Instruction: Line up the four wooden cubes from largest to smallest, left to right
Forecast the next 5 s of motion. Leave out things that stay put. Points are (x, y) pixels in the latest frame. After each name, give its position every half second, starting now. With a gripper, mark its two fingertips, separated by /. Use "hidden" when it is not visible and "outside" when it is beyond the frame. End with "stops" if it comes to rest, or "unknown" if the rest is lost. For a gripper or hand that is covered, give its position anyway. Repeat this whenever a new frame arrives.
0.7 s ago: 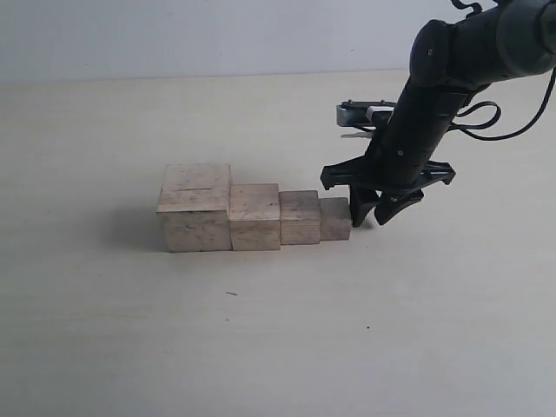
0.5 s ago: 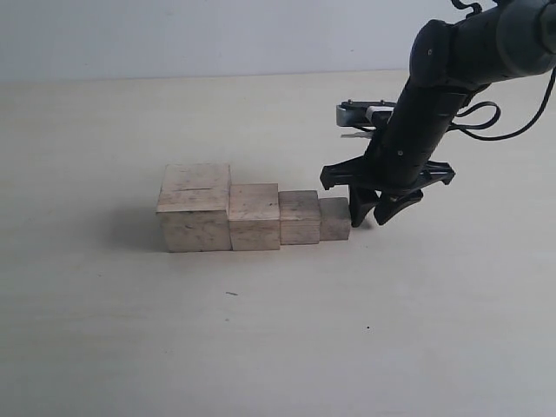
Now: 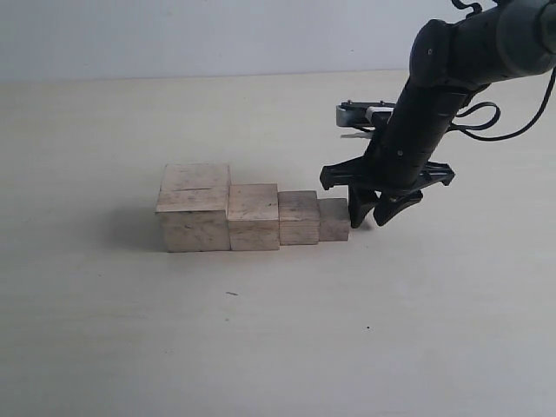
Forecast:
robot's right gripper: (349, 223)/(376, 222) (364, 211)/(392, 207) (396, 186)/(396, 186) (384, 146)/(385, 146) (416, 127)/(417, 127) outside outside outside outside outside outside

